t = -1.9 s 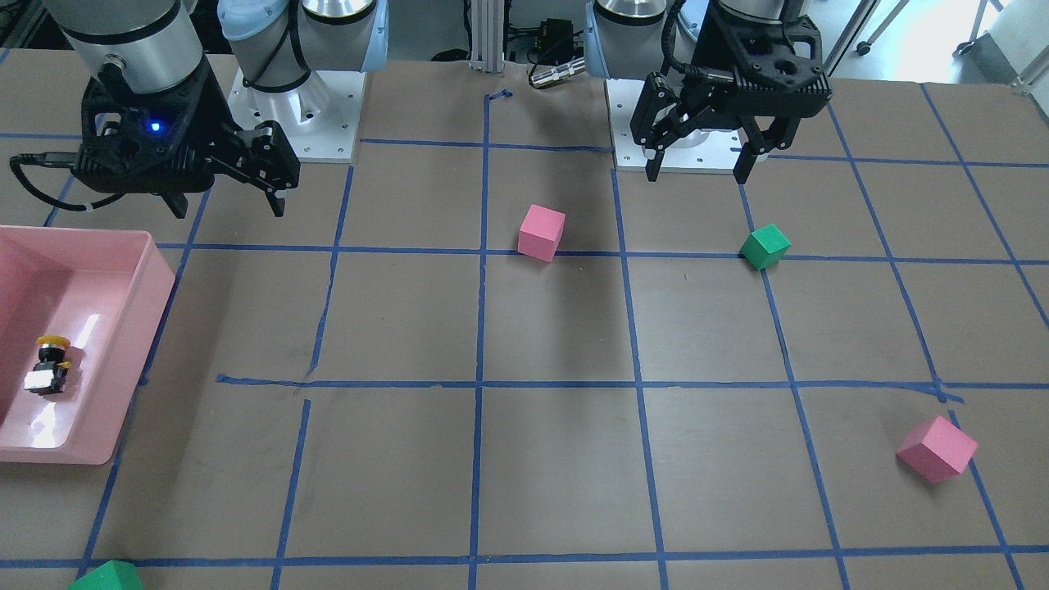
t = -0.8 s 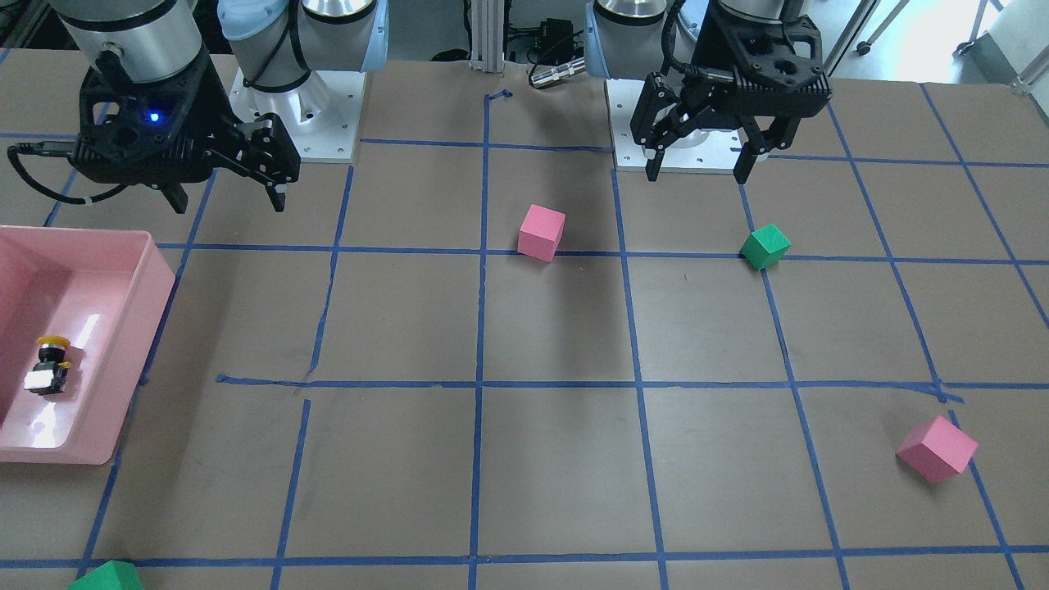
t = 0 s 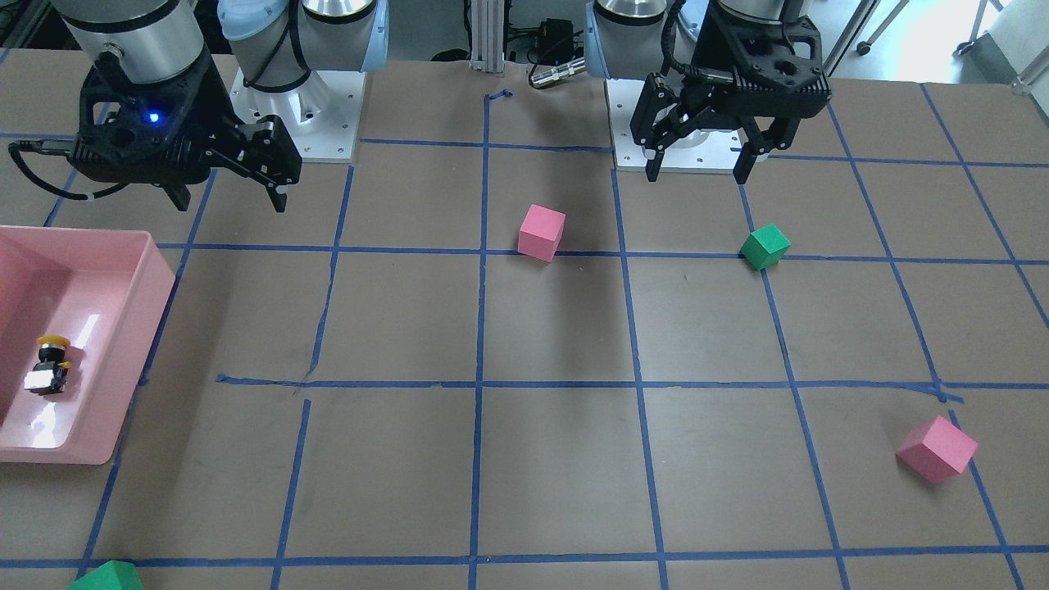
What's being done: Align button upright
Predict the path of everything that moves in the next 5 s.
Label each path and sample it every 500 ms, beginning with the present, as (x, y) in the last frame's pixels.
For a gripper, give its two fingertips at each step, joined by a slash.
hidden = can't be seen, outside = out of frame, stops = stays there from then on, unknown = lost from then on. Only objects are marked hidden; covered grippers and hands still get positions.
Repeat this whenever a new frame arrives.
robot's right gripper: (279, 205)/(191, 204) (277, 205)/(189, 203) (278, 205)/(190, 204) (274, 209)/(186, 207) (207, 228)/(120, 218) (91, 270)/(7, 254) (41, 318)/outside (49, 339)/outside (60, 362)/(1, 345) (71, 368)/(13, 354) (71, 367)/(39, 360)

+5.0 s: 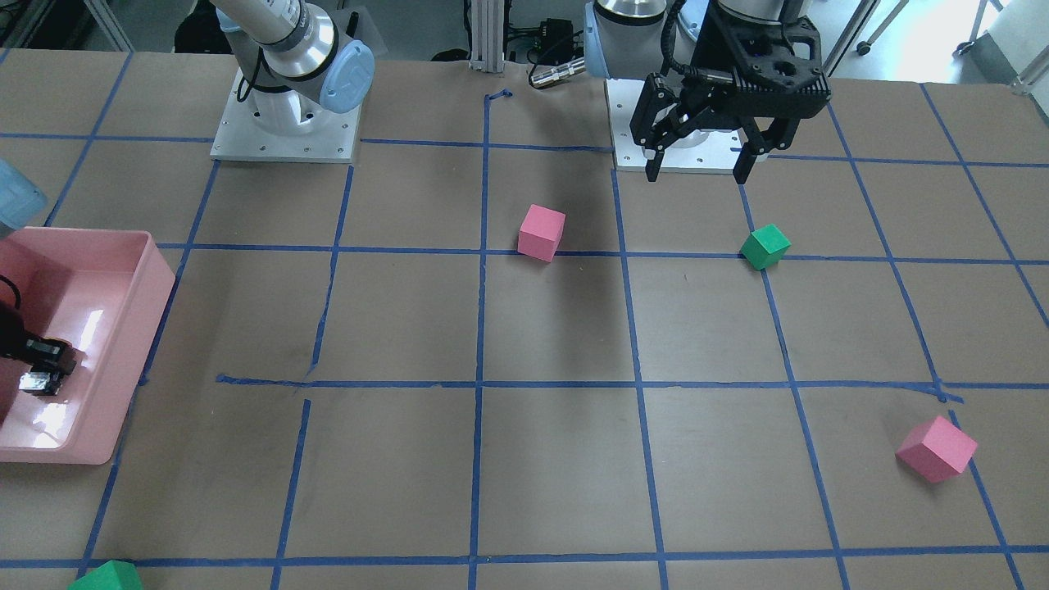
yellow-capped push button: (46, 367) (27, 360) (9, 353) (7, 355) (94, 373) hidden hidden hidden hidden hidden (493, 442)
robot's right gripper: (73, 368)/(36, 359) (52, 362)/(27, 357) (31, 345)/(1, 341) (15, 344)/outside (119, 357)/(83, 355) (295, 393)/(262, 392) (417, 416)/(388, 415) (481, 427)/(455, 426) (508, 438)/(483, 438) (508, 436)/(481, 435) (518, 409)/(457, 409)

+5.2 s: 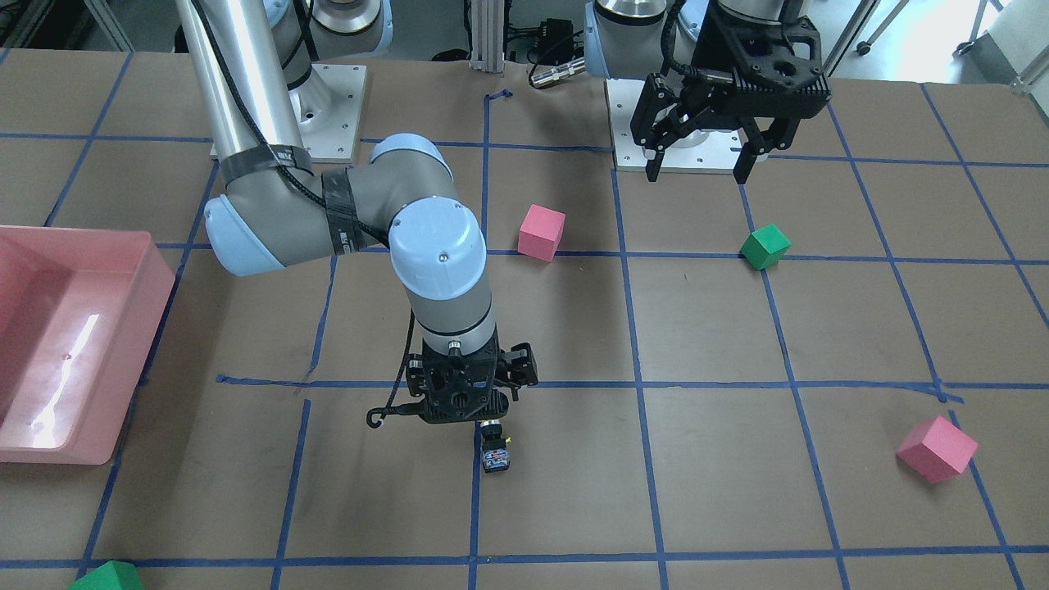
robot's left gripper: (735, 179)/(654, 178) (735, 180)/(654, 178) (734, 180)/(653, 179) (719, 199)/(641, 198) (663, 277)/(590, 272) (597, 332)/(528, 327) (554, 379)/(492, 373) (529, 410)/(473, 404) (525, 424)/(469, 420) (519, 430)/(465, 427) (505, 436)/(476, 434)
robot's right gripper: (509, 390)/(444, 396) (390, 327)/(312, 335) (301, 275)/(213, 280) (291, 259)/(200, 266) (276, 250)/(184, 262) (268, 236)/(175, 248) stops

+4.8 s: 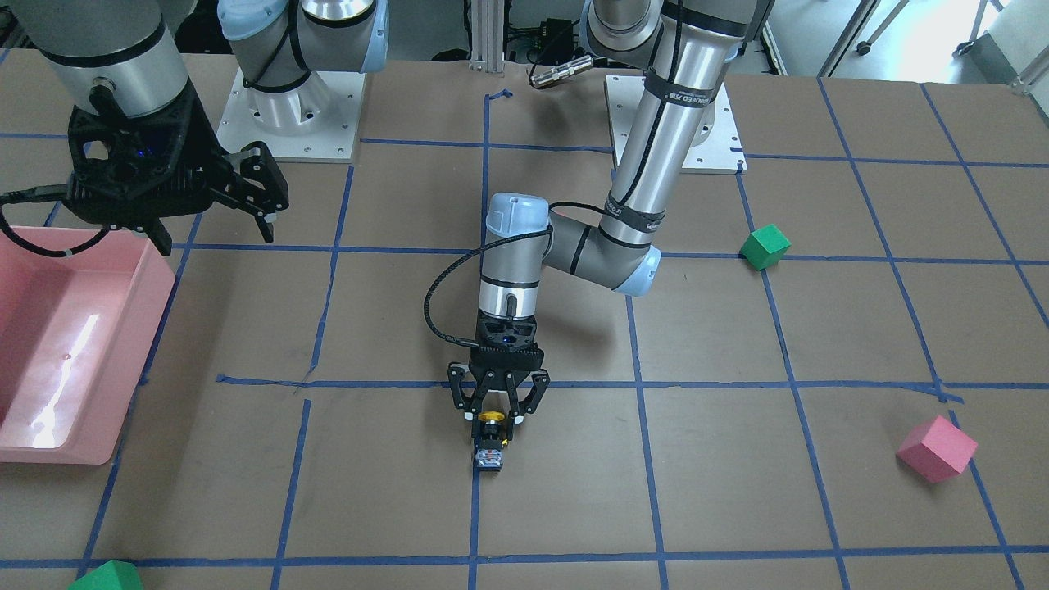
yellow-capped push button: (490, 441) (488, 436) (486, 428) (478, 389) (473, 368) (470, 356) (468, 349) (472, 362) (475, 372) stops
robot's left gripper: (512, 434)/(471, 432) (501, 435)/(478, 434) (500, 428)/(477, 427) (495, 387)/(470, 386) (488, 339)/(465, 341) (469, 323)/(453, 336) (469, 334)/(458, 353) (482, 353)/(472, 372) (476, 354)/(466, 374) (483, 346)/(466, 382) (508, 340)/(477, 390)

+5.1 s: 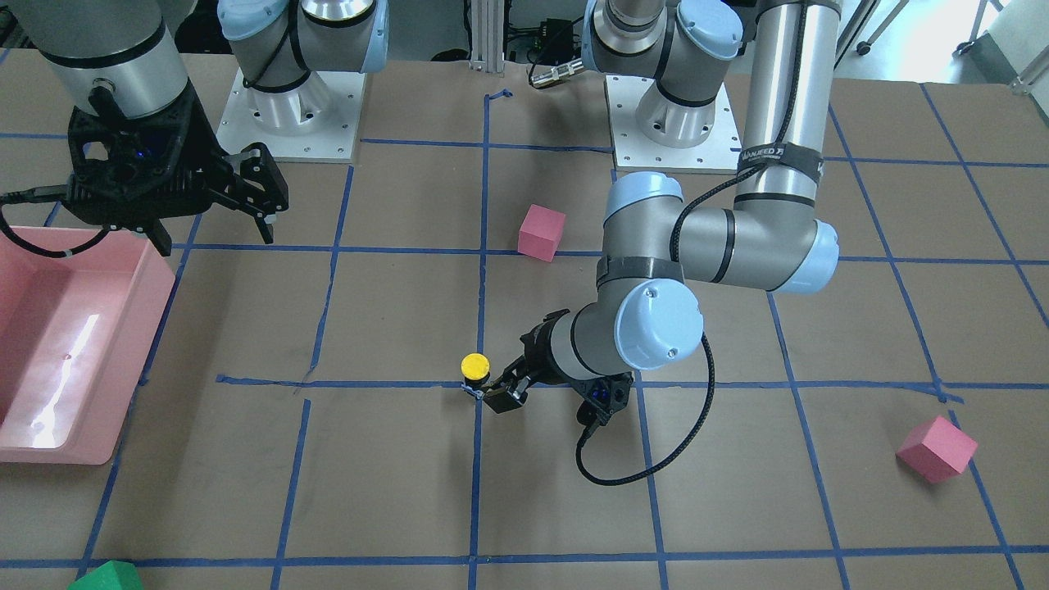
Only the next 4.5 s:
robot's left gripper: (519, 340)/(485, 388) (587, 330)/(529, 351) (660, 296)/(587, 296) (694, 229)/(610, 225) (708, 198)/(624, 191) (712, 189)/(631, 182) (759, 190)/(673, 187) (744, 214)/(658, 212) (719, 212)/(632, 207) (727, 211)/(640, 204)
robot's right gripper: (267, 237)/(174, 248) (273, 222)/(183, 234) (289, 190)/(205, 203) stops

